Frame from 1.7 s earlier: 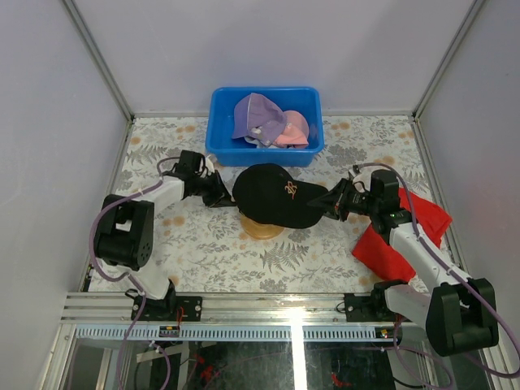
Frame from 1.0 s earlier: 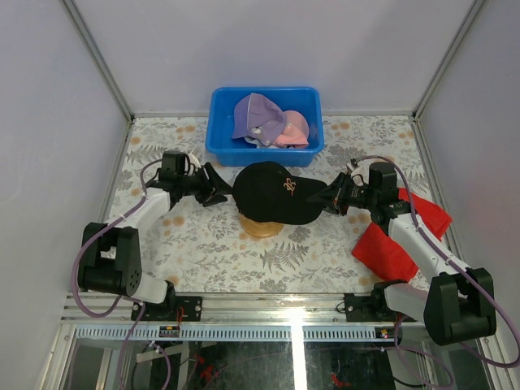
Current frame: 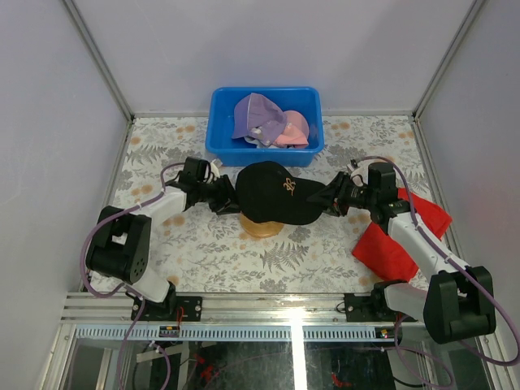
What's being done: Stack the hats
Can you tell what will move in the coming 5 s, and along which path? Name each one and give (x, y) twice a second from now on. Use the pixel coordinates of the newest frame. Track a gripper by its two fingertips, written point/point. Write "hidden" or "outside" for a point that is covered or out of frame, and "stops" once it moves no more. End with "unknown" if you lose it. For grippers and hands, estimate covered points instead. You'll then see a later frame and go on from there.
black cap: (277, 193) (277, 194) (275, 197) (271, 202) (270, 203) (267, 201) (253, 187) stops
wooden hat stand: (261, 205) (261, 205) (261, 205) (261, 205) (261, 205) (260, 203) (247, 193) stops
robot's left gripper: (241, 210)/(247, 207) (241, 207)/(247, 203) (239, 203)/(248, 197) (239, 194)/(250, 186) (235, 191)/(247, 182) (231, 191)/(243, 181) (207, 183)/(219, 170) (222, 183)/(229, 172) (223, 183)/(228, 169) (219, 179)/(222, 163) (213, 175)/(215, 160)
robot's right gripper: (307, 199)/(310, 204) (323, 176)/(337, 185) (305, 120)/(319, 128) (287, 121)/(298, 130) (274, 118)/(283, 127) (273, 126)/(273, 126) (273, 124)/(273, 124) (273, 121)/(273, 121) (273, 123)/(273, 123) stops

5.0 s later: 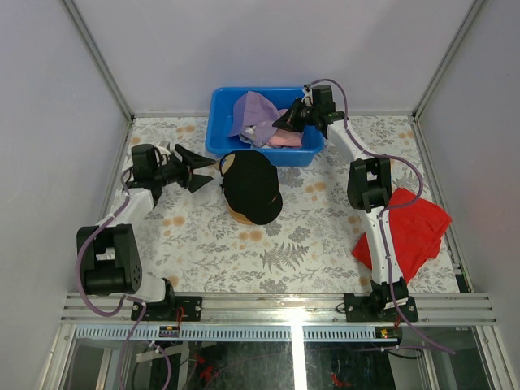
purple cap: (256, 118) (257, 117) (262, 105) (288, 99) (293, 82) (294, 98) (300, 104) (300, 108) (299, 110) (297, 106) (293, 86)
robot's left gripper: (212, 175)/(215, 160) (205, 161)/(209, 146) (193, 133)/(199, 118) (202, 106)/(209, 90) (264, 88)/(268, 66) (297, 80)/(297, 53) (297, 89)/(298, 62) (292, 90)/(294, 63) (294, 87)/(294, 82) (287, 94)/(287, 93) (273, 74)/(272, 73)
robot's right gripper: (273, 126)/(273, 126) (273, 124)/(273, 124) (273, 98)/(273, 98) (284, 66)/(284, 66) (297, 50)/(297, 50) (296, 63)/(296, 63) (300, 68)/(300, 68) (297, 77)/(297, 77) (292, 89)/(292, 89) (289, 93)/(296, 91) (327, 101)/(334, 100)

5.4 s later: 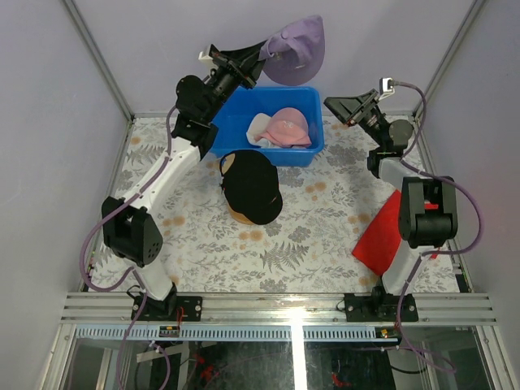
purple cap: (294, 52) (299, 55) (300, 56) (302, 56) (299, 56) (287, 56) (304, 42) (310, 54) (310, 58) (309, 60) (308, 63)
robot's left gripper: (266, 39)/(266, 38) (271, 38)/(270, 38) (272, 39)/(272, 38) (275, 40)/(275, 39) (274, 40)/(273, 39) (250, 53)/(240, 41) (208, 90)/(200, 69) (210, 149)/(217, 136) (206, 167)/(216, 157) (211, 170)/(221, 161) (217, 172)/(227, 164)
robot's right gripper: (326, 98)/(325, 101) (327, 81)/(323, 82) (315, 79)/(310, 80) (307, 75)/(302, 75) (305, 76)/(304, 76) (302, 82)/(302, 82) (332, 66)/(332, 66) (329, 72)/(329, 72) (330, 76)/(330, 76) stops

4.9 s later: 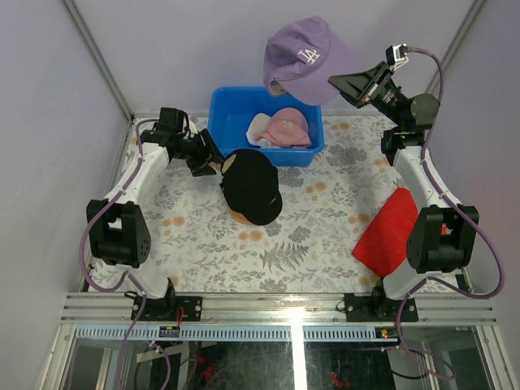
purple cap: (309, 62) (306, 70) (270, 94) (247, 112) (242, 140) (250, 161) (257, 173) (258, 178) stops
robot's left gripper: (216, 172)/(227, 164) (221, 176)/(223, 175) (221, 191)/(222, 190) (223, 190)/(224, 189) (224, 189)/(225, 188) (225, 189)/(226, 189) (225, 191)/(226, 190) (225, 191)/(226, 190) (225, 191)/(226, 190) (224, 190)/(225, 189) (220, 182)/(221, 180)
robot's right gripper: (329, 78)/(329, 78) (326, 84)/(326, 84) (303, 103)/(303, 103) (269, 120)/(269, 120) (273, 144)/(273, 144) (278, 173)/(278, 173) (295, 178)/(295, 178) (291, 183)/(291, 183) (292, 178)/(292, 178) stops

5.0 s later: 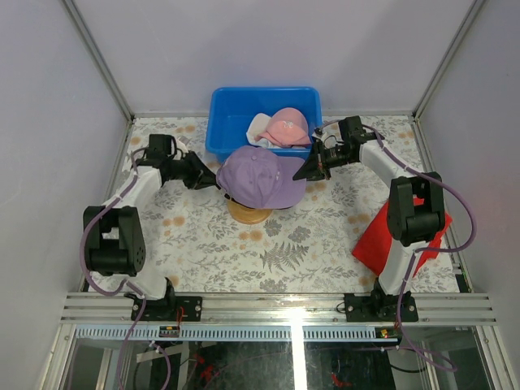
robot's left gripper: (219, 181)/(220, 179) (216, 179)/(220, 169) (215, 179)/(219, 169) (222, 185)/(226, 177) (225, 186)/(226, 185) (225, 188)/(226, 187) (225, 189)/(226, 188) (224, 193)/(226, 191) (218, 186)/(220, 180) (219, 182)/(222, 172) (216, 177)/(217, 165)
robot's right gripper: (294, 179)/(294, 179) (293, 180)/(293, 180) (293, 180)/(293, 180) (293, 180)/(293, 180) (294, 179)/(294, 179) (298, 184)/(298, 185) (300, 185)/(303, 190) (311, 177)/(317, 182) (312, 173)/(317, 179) (307, 147)/(313, 152) (298, 133)/(306, 139)

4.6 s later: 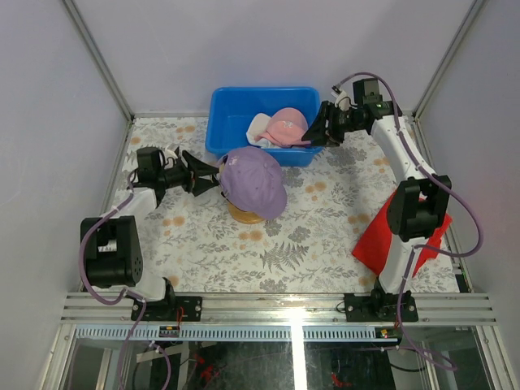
pink cap: (286, 129) (286, 129) (286, 129) (286, 129) (284, 127) (279, 125) (279, 125) (277, 125) (275, 125) (283, 112) (297, 79)
robot's left gripper: (218, 180)/(220, 169) (216, 176)/(216, 163) (208, 172)/(207, 159) (197, 163)/(199, 150) (196, 168)/(199, 155) (195, 167)/(198, 154) (193, 166)/(197, 153) (193, 167)/(197, 155) (190, 160)/(194, 148) (175, 131)/(180, 119) (208, 117)/(214, 103)
robot's right gripper: (302, 140)/(311, 145) (297, 133)/(306, 139) (296, 129)/(310, 135) (285, 137)/(306, 141) (282, 134)/(303, 137) (281, 134)/(302, 139) (288, 123)/(305, 133) (288, 122)/(304, 132) (297, 128)/(297, 128) (298, 95)/(298, 95) (312, 67)/(312, 67)

